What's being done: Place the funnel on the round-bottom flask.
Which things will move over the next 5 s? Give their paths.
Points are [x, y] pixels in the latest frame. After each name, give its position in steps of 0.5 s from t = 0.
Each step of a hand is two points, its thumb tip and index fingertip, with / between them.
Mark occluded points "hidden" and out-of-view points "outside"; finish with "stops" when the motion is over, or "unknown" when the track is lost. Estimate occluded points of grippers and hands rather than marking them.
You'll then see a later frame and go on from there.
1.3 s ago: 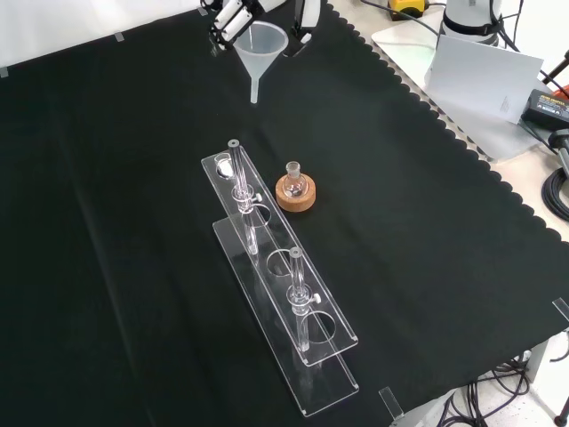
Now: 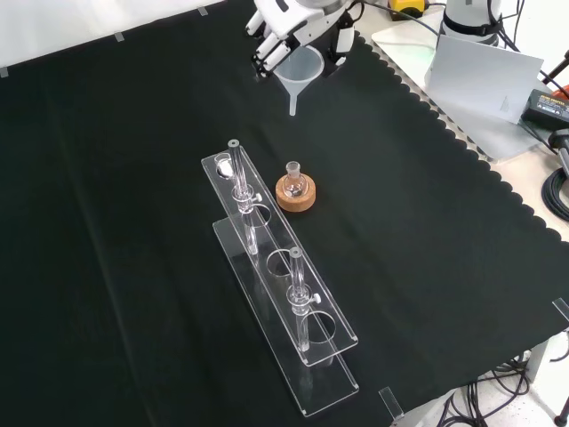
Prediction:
translucent plastic funnel: [297, 74] [302, 105] [301, 121] [297, 129] [292, 131] [289, 134] [289, 138] [293, 144] [294, 148] stops
white five-fingered robot hand: [325, 74]/[259, 77] [330, 103]/[268, 112] [328, 120]/[265, 130] [323, 128]/[260, 138] [318, 129]/[256, 139] [315, 133]/[253, 142] [315, 136]/[254, 146] [318, 142]/[259, 152] [319, 145]/[262, 156] stops

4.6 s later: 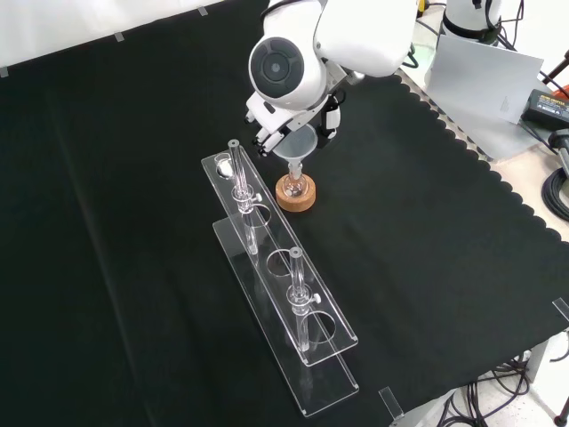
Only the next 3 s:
white five-fingered robot hand: [319, 146]/[262, 157] [321, 145]/[263, 158] [322, 145]/[265, 158] [324, 145]/[264, 159] [326, 143]/[263, 157] [327, 130]/[257, 142] [328, 118]/[250, 126]

